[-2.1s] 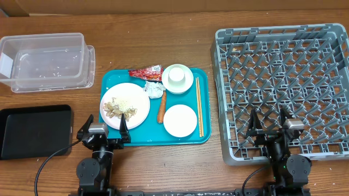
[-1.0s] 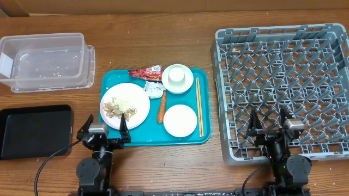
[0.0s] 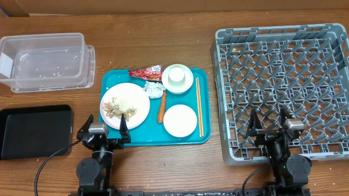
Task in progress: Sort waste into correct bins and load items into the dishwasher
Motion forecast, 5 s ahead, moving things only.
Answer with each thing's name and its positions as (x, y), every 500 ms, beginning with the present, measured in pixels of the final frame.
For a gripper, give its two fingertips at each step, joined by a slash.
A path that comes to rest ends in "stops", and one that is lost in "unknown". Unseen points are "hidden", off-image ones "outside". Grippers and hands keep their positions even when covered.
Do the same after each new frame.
left gripper: (92, 115)/(123, 114) (101, 114)/(130, 116) (110, 105)/(137, 110) (118, 87)/(144, 96) (126, 68)/(151, 82) (131, 77)/(155, 86) (135, 89)/(158, 93) (139, 101)/(158, 102) (142, 105)/(156, 106) (143, 105)/(154, 106) (143, 106)/(152, 107)

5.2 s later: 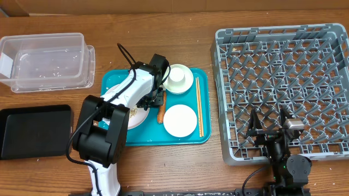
large white plate: (125, 106) (124, 106) (121, 103) (102, 100) (83, 97) (65, 96) (49, 104) (35, 112) (29, 116) (24, 121) (31, 112)
rice and peanut shell scraps: (120, 109) (119, 109) (117, 106) hidden hidden hidden hidden (38, 121) (32, 128) (26, 135) (32, 135)
left gripper: (143, 107)/(152, 107) (145, 108)/(148, 109) (142, 103)/(146, 104) (122, 96)/(126, 97) (102, 88)/(106, 89) (81, 84)/(85, 85) (54, 91)/(57, 93) (29, 98)/(32, 100) (19, 105)/(19, 107) (8, 111)/(5, 114) (13, 105)/(10, 108)

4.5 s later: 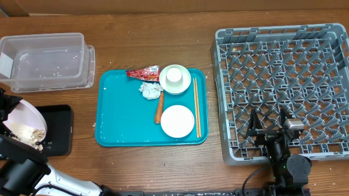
large white plate: (24, 121) (31, 112) (27, 114) (26, 115) (26, 114) (27, 109) (30, 102) (43, 87) (76, 90) (109, 93) (122, 104)
left gripper: (8, 111)/(5, 114) (13, 105)/(10, 108) (9, 106)/(7, 108) (9, 106)/(6, 109) (9, 104)/(7, 107) (11, 100)/(8, 103) (15, 94)/(13, 98) (33, 84)/(31, 88) (80, 88)/(80, 91) (126, 92)/(129, 94) (143, 101)/(147, 102)

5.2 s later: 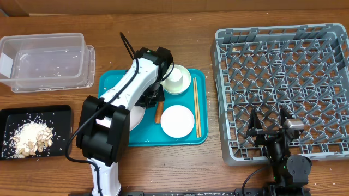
carrot: (159, 108) (159, 108) (159, 108) (159, 108) (159, 105) (160, 101) (152, 94) (104, 82) (47, 91) (33, 116) (44, 128)
left gripper: (142, 106)/(146, 107) (142, 109)/(151, 111) (142, 98)/(157, 98) (152, 105)/(166, 105) (154, 103)/(165, 103) (155, 101)/(164, 101) (148, 94)/(156, 94) (100, 83)/(107, 81) (44, 95)/(49, 90) (31, 120)/(34, 113) (41, 130)/(45, 124)

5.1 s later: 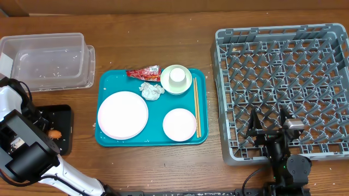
pale bowl with white cup: (176, 79) (176, 79) (176, 79) (176, 79) (174, 81) (171, 82) stops
left gripper: (43, 132)/(47, 126) (34, 126)/(41, 112) (36, 95)/(52, 73) (94, 76)/(118, 66) (130, 80)/(152, 80) (135, 85)/(157, 85) (134, 82)/(154, 83) (133, 85)/(153, 86) (133, 90)/(152, 90) (137, 91)/(151, 91) (140, 85)/(146, 85)

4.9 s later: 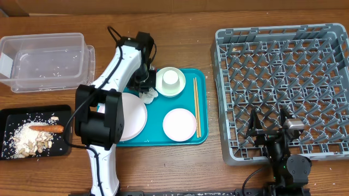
crumpled white napkin: (148, 94) (131, 64) (68, 48) (48, 70) stops
left gripper: (141, 91)/(147, 91) (123, 61)/(130, 61) (62, 49)/(69, 43) (53, 59)/(71, 41) (81, 67)/(102, 46) (108, 74)/(132, 51) (122, 82)/(141, 58) (125, 82)/(139, 60) (127, 79)/(136, 64) (129, 76)/(134, 70) (129, 77)/(134, 72)

